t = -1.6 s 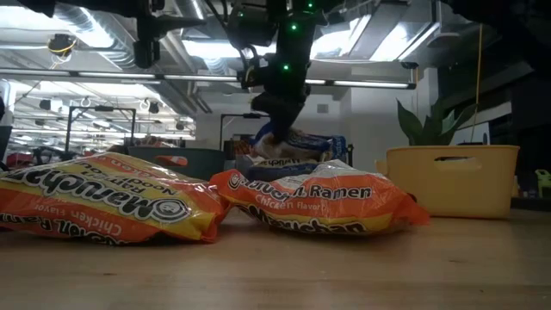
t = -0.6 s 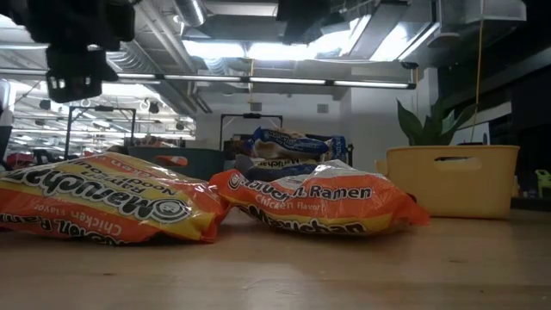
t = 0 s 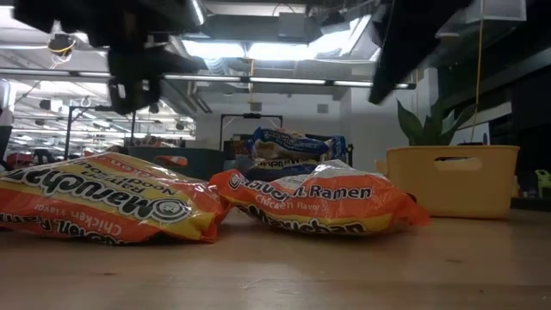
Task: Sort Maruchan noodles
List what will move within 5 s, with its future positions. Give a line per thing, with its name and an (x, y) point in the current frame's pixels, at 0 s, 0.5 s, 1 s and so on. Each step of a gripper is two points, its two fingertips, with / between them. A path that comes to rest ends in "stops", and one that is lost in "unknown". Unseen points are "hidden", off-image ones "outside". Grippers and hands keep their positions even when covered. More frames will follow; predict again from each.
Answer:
orange chicken ramen packet: (317, 200) (320, 200) (319, 200) (308, 198) (302, 196) (303, 192) (294, 173) (270, 133) (212, 78) (213, 92) (203, 112)
left gripper: (200, 64)/(198, 69) (241, 134)/(235, 143) (265, 177)/(256, 188) (260, 181)/(251, 191) (256, 184)/(247, 194) (253, 186)/(243, 197) (249, 165)/(240, 176) (244, 108)/(236, 120) (221, 31)/(224, 52) (183, 2)/(190, 18) (175, 1)/(181, 19)
right gripper: (372, 102)/(381, 101) (380, 141)/(407, 164) (378, 170)/(418, 213) (360, 175)/(401, 220) (337, 173)/(381, 219) (308, 162)/(358, 205) (287, 139)/(333, 179) (275, 97)/(305, 134) (223, 48)/(247, 85) (216, 73)/(232, 91) (202, 96)/(219, 104)

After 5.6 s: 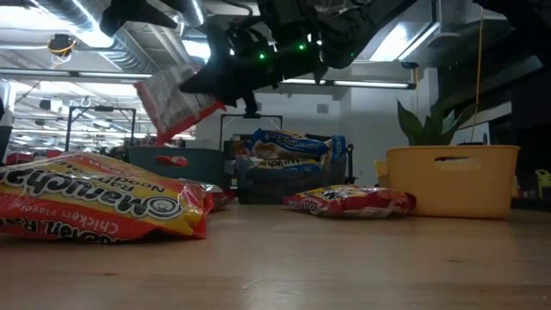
orange chicken ramen packet: (177, 102) (168, 117) (164, 132) stops
orange chicken ramen packet: (93, 199) (93, 199) (93, 199) (94, 199) (94, 199) (95, 199) (112, 204) (118, 204) (156, 200) (173, 185) (182, 108)
left gripper: (182, 10)/(177, 26) (183, 13)/(177, 27) (183, 14)/(176, 29) (133, 65)/(125, 78) (75, 122)/(66, 134) (16, 180)/(8, 191) (33, 205)/(17, 214) (38, 205)/(23, 213) (91, 203)/(74, 212) (109, 175)/(94, 183) (116, 74)/(104, 83)
right gripper: (179, 88)/(195, 95) (169, 113)/(183, 118) (169, 130)/(184, 136) (176, 130)/(188, 141) (183, 126)/(193, 144) (190, 123)/(197, 148) (194, 128)/(204, 156) (182, 160)/(215, 192) (169, 176)/(215, 207) (177, 166)/(213, 189) (192, 85)/(220, 109)

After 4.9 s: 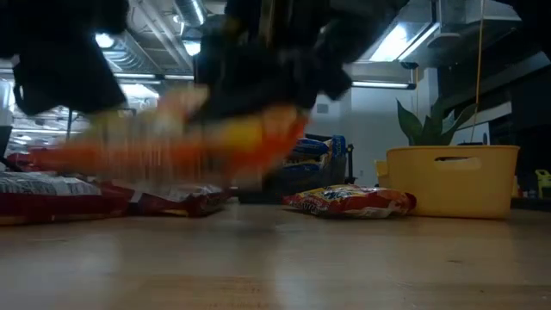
orange chicken ramen packet: (176, 148) (194, 36) (200, 76) (201, 122) (199, 127) (199, 129) (197, 128) (209, 144) (208, 152) stops
left gripper: (126, 102)/(112, 110) (107, 15)/(97, 23) (151, 2)/(129, 0) (152, 4)/(131, 0) (152, 5)/(132, 1) (152, 5)/(133, 2) (152, 6)/(133, 2) (151, 7)/(137, 0) (151, 8)/(145, 0) (158, 3)/(152, 9) (163, 1)/(157, 17)
right gripper: (189, 121)/(220, 146) (196, 22)/(218, 43) (195, 65)/(213, 83) (196, 113)/(210, 127) (193, 119)/(207, 134) (191, 118)/(205, 141) (191, 108)/(213, 122) (208, 121)/(228, 125) (216, 145)/(231, 151) (202, 115)/(218, 121) (235, 53)/(251, 61)

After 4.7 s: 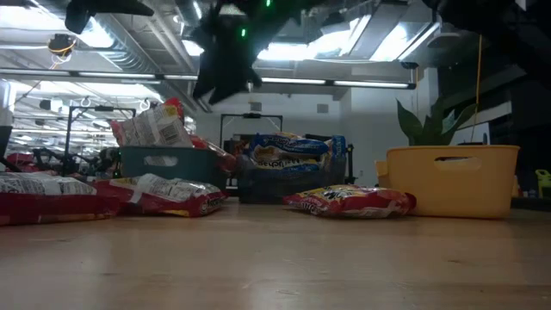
left gripper: (162, 0)/(154, 13) (164, 2)/(159, 19) (177, 15)/(171, 34) (188, 24)/(182, 40) (199, 33)/(192, 47) (198, 30)/(194, 44) (160, 27)/(158, 45) (80, 64)/(78, 83) (49, 103)/(48, 119) (18, 141)/(18, 155) (4, 167)/(2, 179)
right gripper: (195, 97)/(212, 103) (263, 24)/(277, 33) outside outside (325, 36)/(329, 49) (318, 27)/(320, 42) (323, 13)/(325, 26) (344, 17)/(343, 34) (325, 17)/(329, 40) (307, 17)/(314, 47) (295, 19)/(305, 53)

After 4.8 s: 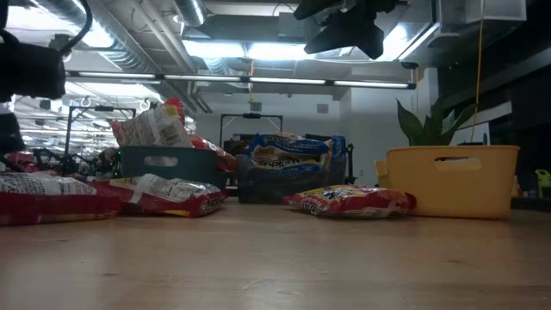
dark red roast beef ramen packet: (46, 199) (47, 198) (49, 197) (65, 193) (80, 196) (87, 197) (89, 197) (84, 199) (56, 205) (68, 203) (125, 193)
left gripper: (0, 164)/(0, 177) (11, 172)/(4, 183) (22, 179)/(9, 189) (47, 179)/(30, 189) (68, 177)/(49, 189) (79, 177)/(60, 189) (84, 177)/(65, 189) (90, 177)/(71, 190) (98, 178)/(80, 191) (108, 173)/(90, 186) (151, 145)/(135, 158)
right gripper: (295, 17)/(306, 51) (293, 23)/(305, 57) (292, 28)/(304, 62) (290, 33)/(303, 65) (261, 60)/(280, 95) (229, 92)/(256, 137) (194, 127)/(232, 188) (146, 139)/(196, 220) (94, 152)/(149, 226) (130, 176)/(163, 216) (196, 178)/(222, 200)

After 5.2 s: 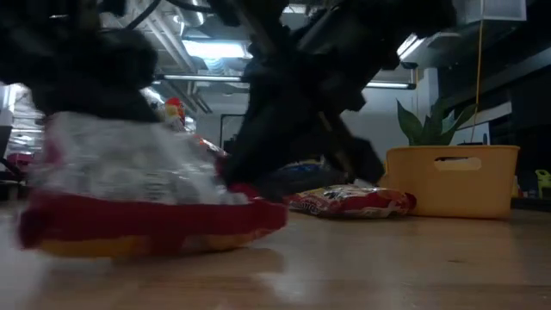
dark red roast beef ramen packet: (148, 189) (205, 208) (217, 212) (219, 213) (222, 215) (226, 216) (220, 221) (191, 217) (191, 187) (218, 131) (345, 91)
left gripper: (168, 133)/(153, 146) (225, 105)/(217, 127) (157, 156)/(149, 163) (136, 176)/(124, 185) (135, 185)/(117, 200) (133, 193)/(110, 215) (133, 190)/(111, 213) (146, 182)/(123, 202) (167, 152)/(148, 170) (199, 103)/(186, 120) (205, 41)/(201, 57)
right gripper: (222, 179)/(245, 194) (274, 129)/(286, 142) (271, 125)/(301, 152) (271, 143)/(306, 170) (276, 163)/(310, 185) (281, 183)/(314, 200) (254, 179)/(287, 208) (209, 172)/(257, 207) (216, 149)/(257, 181) (248, 104)/(276, 134) (361, 70)/(378, 90)

